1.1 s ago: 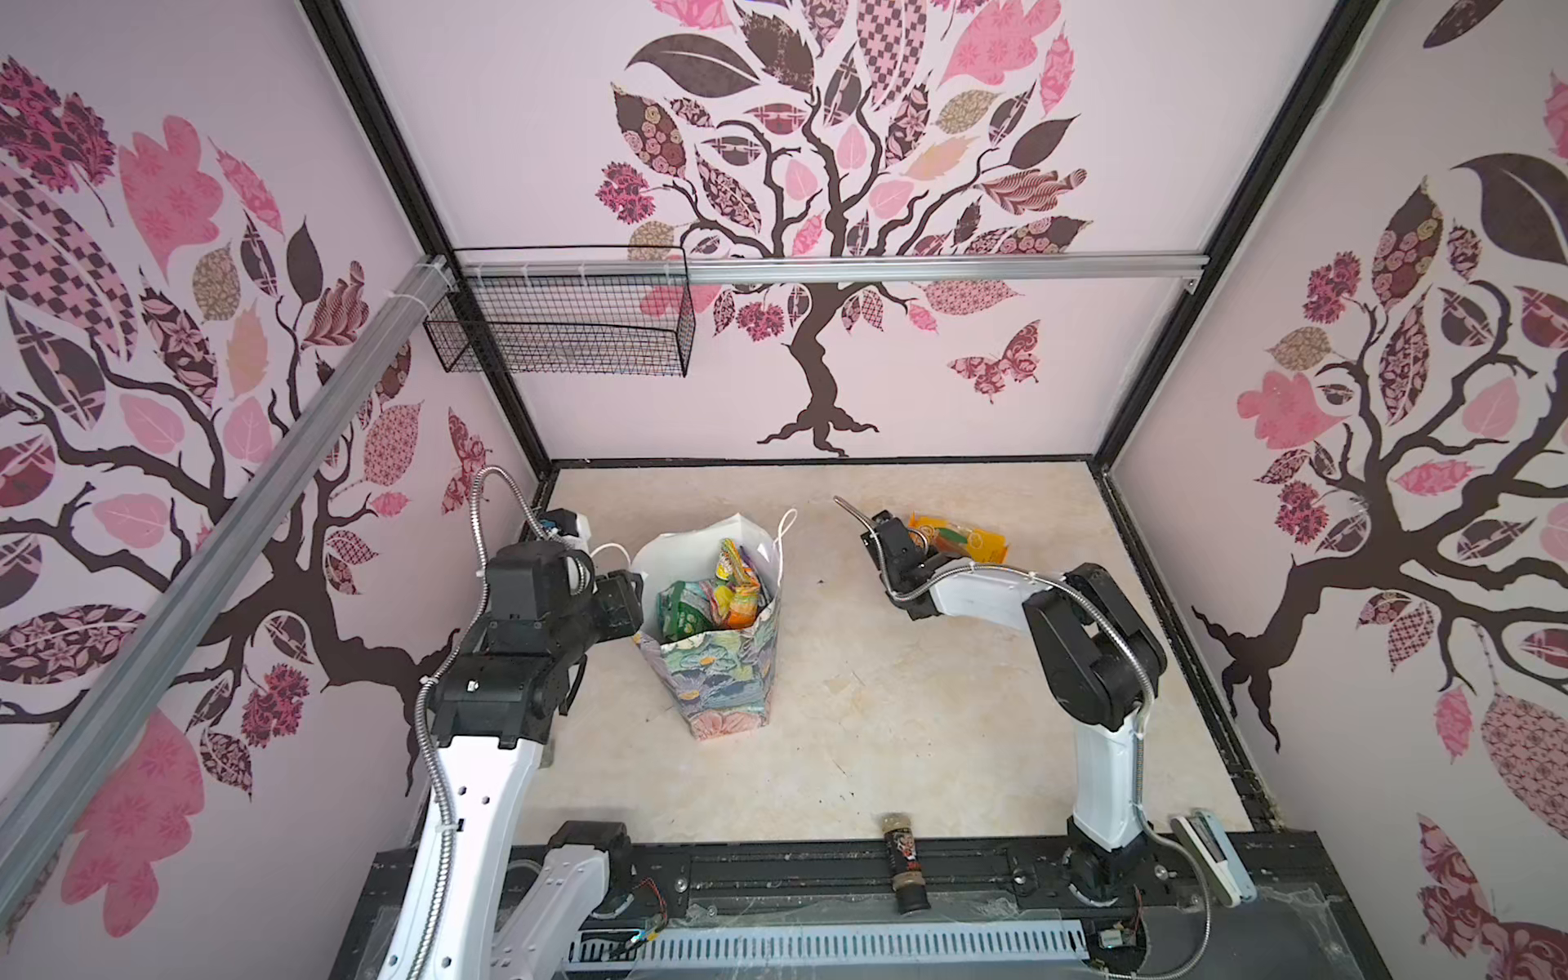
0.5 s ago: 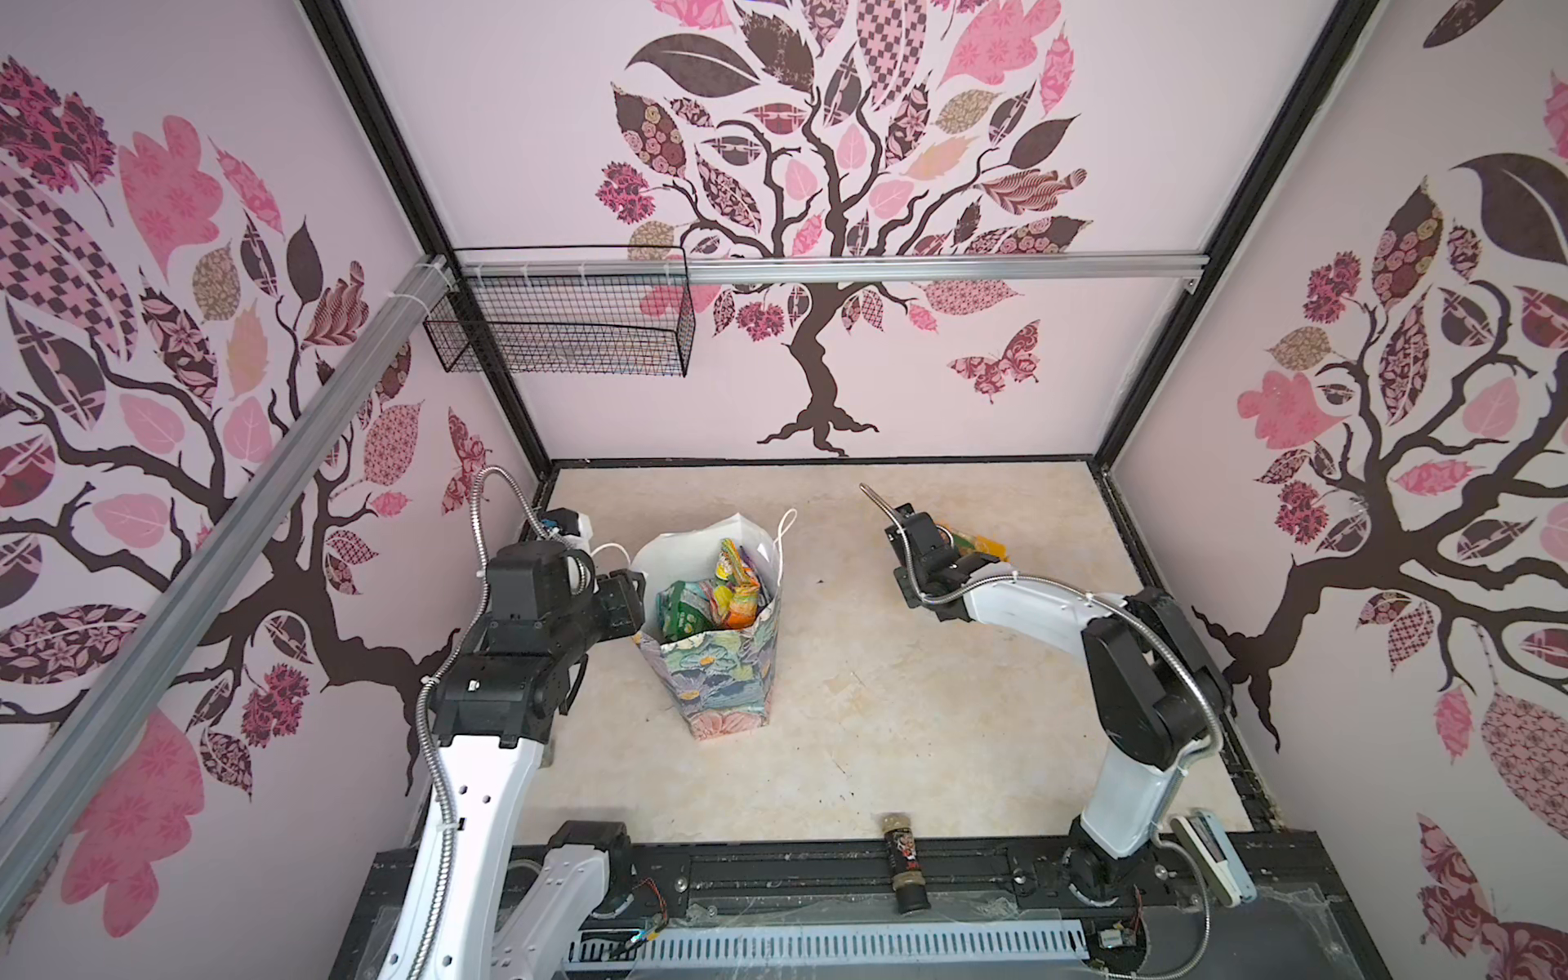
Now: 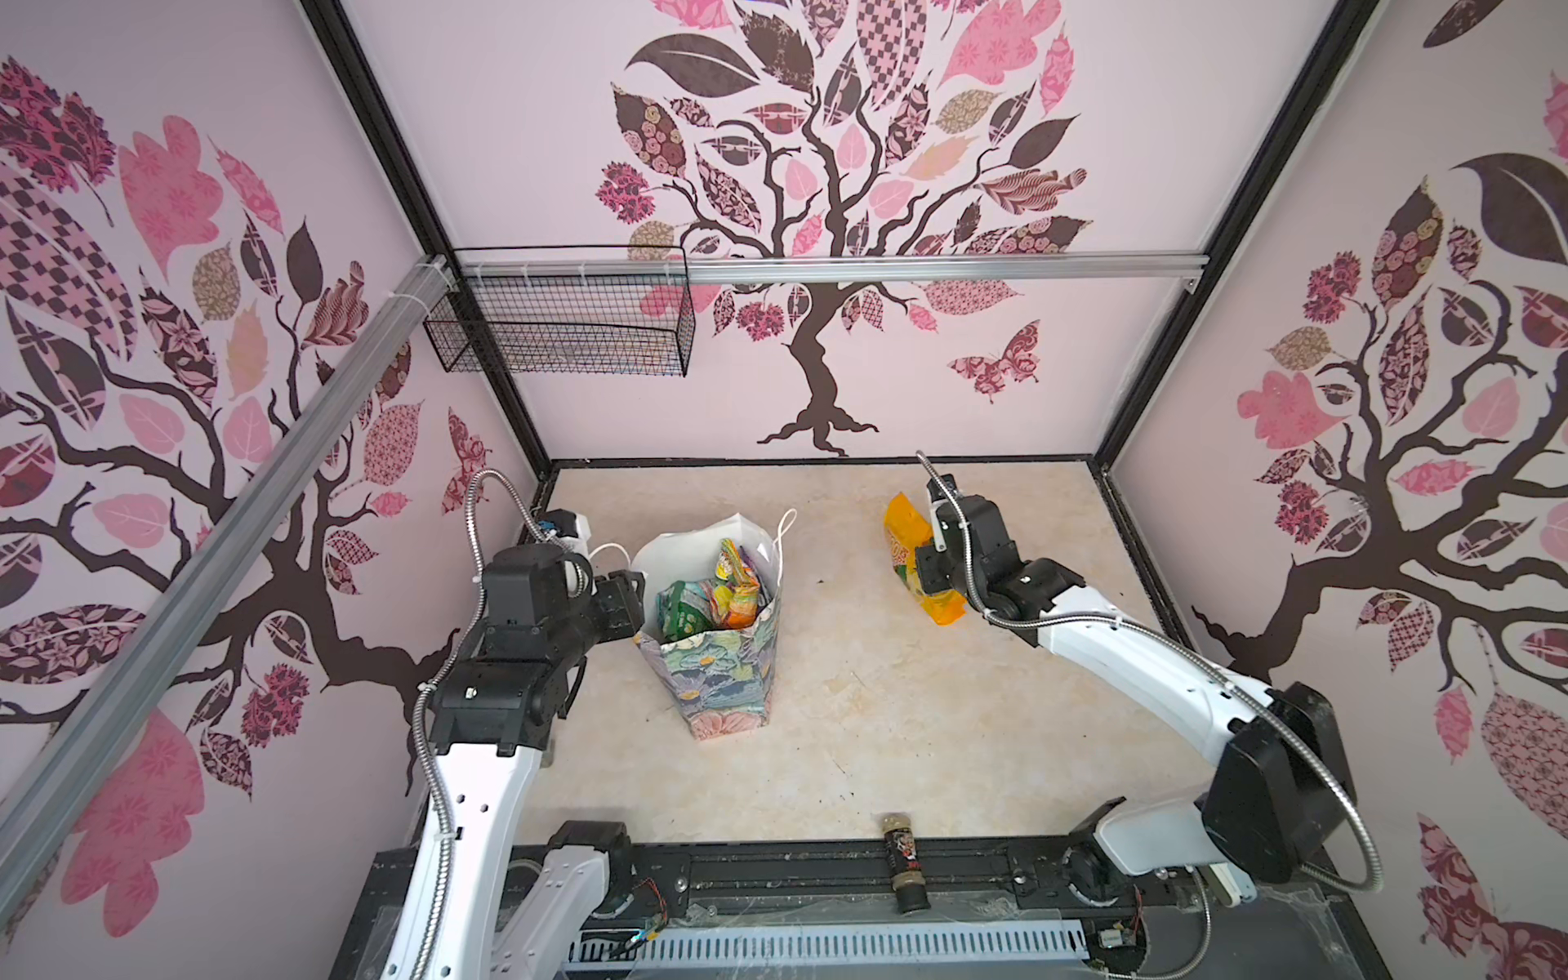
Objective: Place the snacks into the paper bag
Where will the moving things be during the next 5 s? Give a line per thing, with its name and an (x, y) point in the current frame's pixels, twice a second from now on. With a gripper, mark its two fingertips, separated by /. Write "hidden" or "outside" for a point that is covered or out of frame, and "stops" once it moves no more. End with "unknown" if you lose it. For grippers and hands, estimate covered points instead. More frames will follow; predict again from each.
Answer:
yellow-orange snack pouch: (924, 559) (916, 546) (885, 492) (789, 517) (693, 541) (688, 536) (683, 536) (681, 555) (686, 577) (693, 594) (698, 590)
left gripper: (644, 598)/(644, 605) (644, 598)/(644, 605) (649, 598)/(649, 605) (650, 598)/(650, 605) (652, 598)/(652, 605) (648, 598)/(648, 605) (644, 598)/(644, 606) (640, 600)/(640, 607) (637, 600)/(637, 608) (636, 583)/(633, 603) (664, 533)/(653, 582)
right gripper: (919, 568)/(924, 556) (926, 554)/(929, 539) (914, 492)/(916, 480) (818, 532)/(822, 521) (723, 571)/(728, 561) (706, 568)/(713, 558) (693, 569)/(700, 560) (691, 587)/(699, 577) (695, 588)/(707, 570) (729, 572)/(751, 547) (805, 544)/(843, 524)

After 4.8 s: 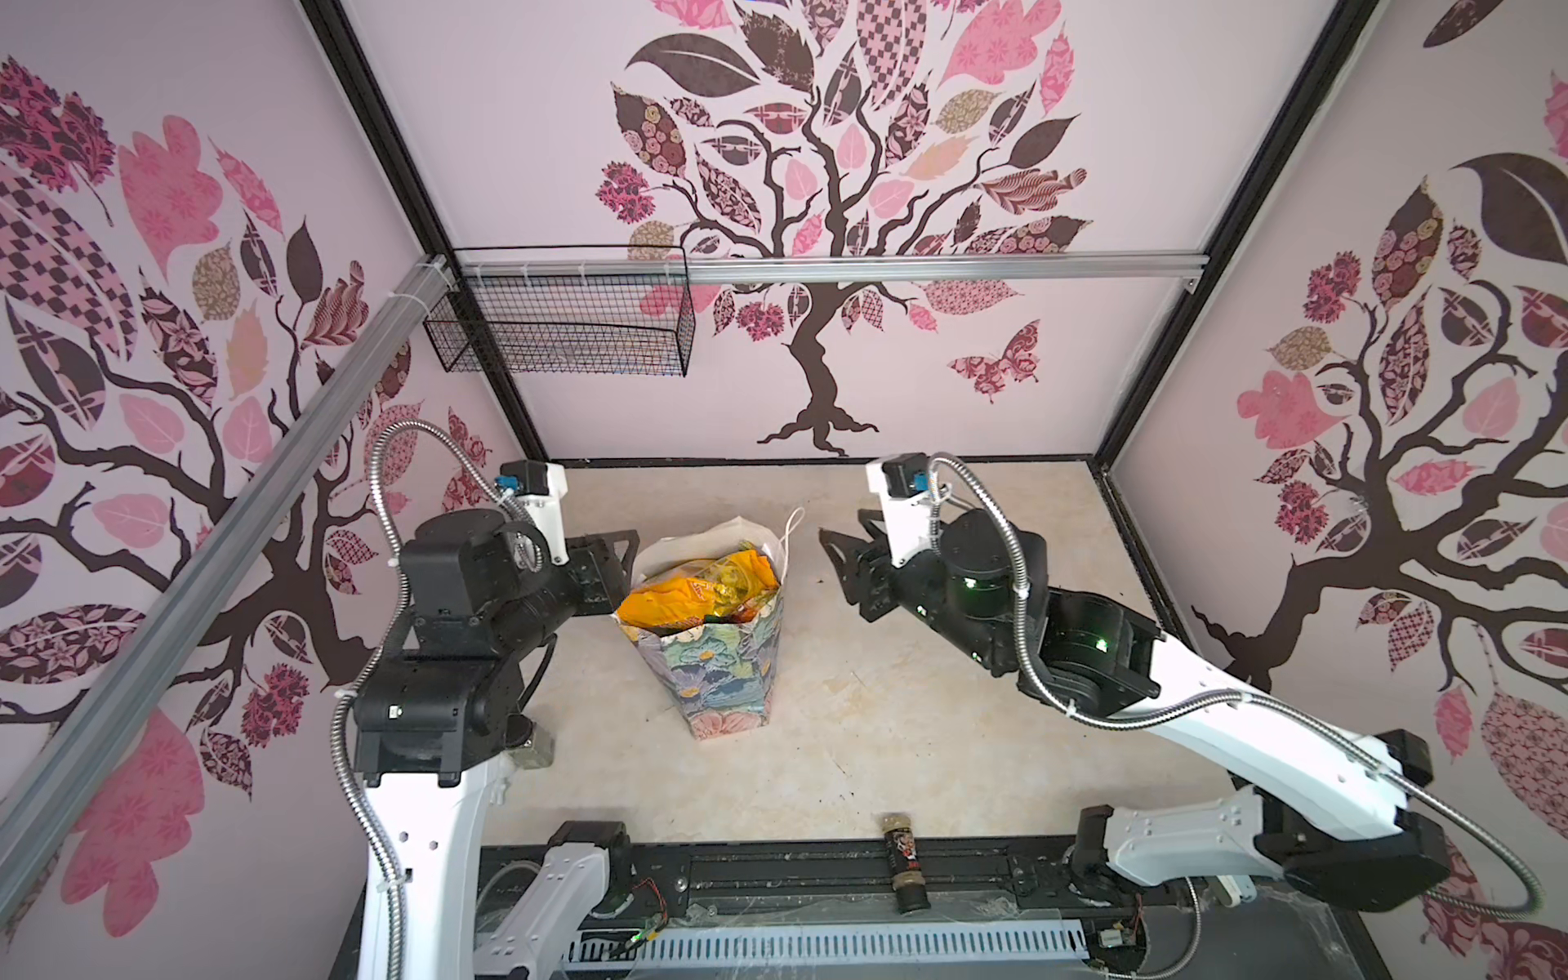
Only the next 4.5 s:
yellow-orange snack pouch: (698, 590) (698, 590) (701, 590) (703, 593) (712, 596) (720, 593) (727, 589) (777, 582) (813, 578) (819, 578)
colorful patterned paper bag: (710, 627) (710, 627) (710, 627) (713, 627) (715, 629) (717, 630) (727, 625) (778, 616) (812, 612) (817, 612)
left gripper: (639, 532)/(627, 588) (701, 534)/(691, 573) (696, 561)/(689, 598) (710, 573)/(701, 610) (723, 593)/(713, 622) (735, 608)/(725, 635) (709, 536)/(705, 579) (680, 460)/(681, 515) (654, 495)/(671, 532) (622, 581)/(661, 587)
right gripper: (821, 532)/(860, 512) (781, 563)/(818, 541) (779, 551)/(796, 541) (777, 546)/(784, 541) (771, 550)/(779, 545) (771, 553)/(778, 548) (795, 539)/(803, 534) (857, 531)/(864, 526) (935, 555)/(951, 550) (1015, 595)/(1044, 590)

